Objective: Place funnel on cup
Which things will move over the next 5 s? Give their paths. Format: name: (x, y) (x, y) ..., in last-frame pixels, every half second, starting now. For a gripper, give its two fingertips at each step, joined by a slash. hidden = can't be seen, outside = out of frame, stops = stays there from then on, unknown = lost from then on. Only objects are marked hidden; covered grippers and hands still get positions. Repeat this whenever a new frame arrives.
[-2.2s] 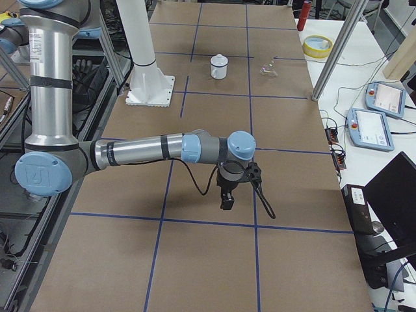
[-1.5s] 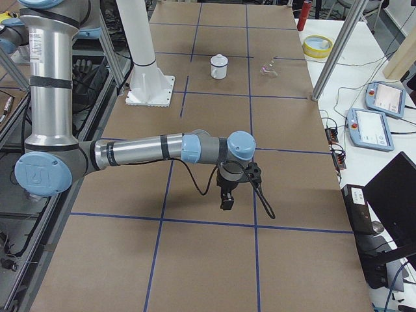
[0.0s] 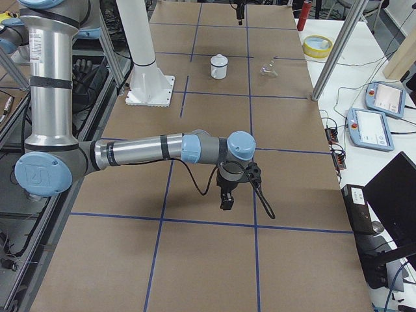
white lid with knob: (219, 60) (219, 60) (219, 60) (219, 60) (219, 58) (220, 52) (220, 46) (218, 51) (216, 56) stops
robot's left gripper: (242, 23)/(240, 28) (225, 40)/(226, 46) (221, 52)/(222, 59) (219, 55)/(221, 62) (220, 58)/(220, 61) (220, 54)/(220, 57) (221, 43)/(221, 45) (219, 49)/(219, 51) (217, 55)/(217, 58) stops

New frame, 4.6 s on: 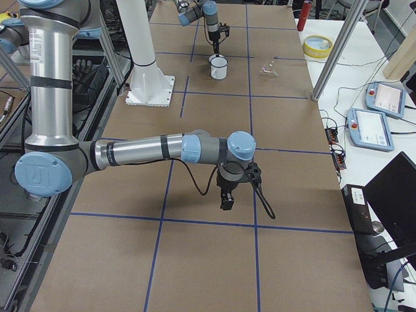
clear glass funnel: (268, 69) (268, 69) (268, 69) (268, 69) (268, 69) (268, 69) (268, 69) (266, 66) (253, 56) (241, 45) (230, 39)
robot's left gripper: (217, 57)/(217, 60) (219, 53)/(218, 59) (236, 42)/(239, 45) (255, 51)/(264, 49) (266, 64)/(276, 60) (269, 66)/(275, 64) (272, 65)/(273, 65) (273, 63)/(273, 63) (266, 51)/(267, 51) (245, 38)/(246, 38) (232, 41)/(232, 41)

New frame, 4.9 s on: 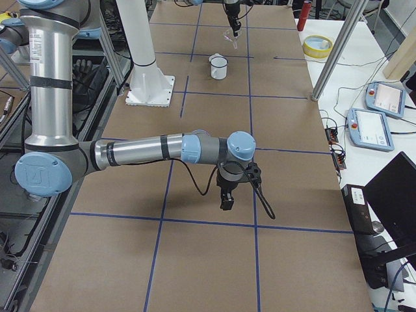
clear glass funnel: (231, 36) (223, 46) (218, 54) (218, 59) stops
robot's left gripper: (235, 39)/(235, 39) (222, 52)/(222, 52) (222, 61)/(222, 61) (219, 65)/(219, 65) (218, 66)/(218, 66) (218, 63)/(219, 69) (229, 44)/(229, 52) (246, 11)/(243, 18) outside outside outside

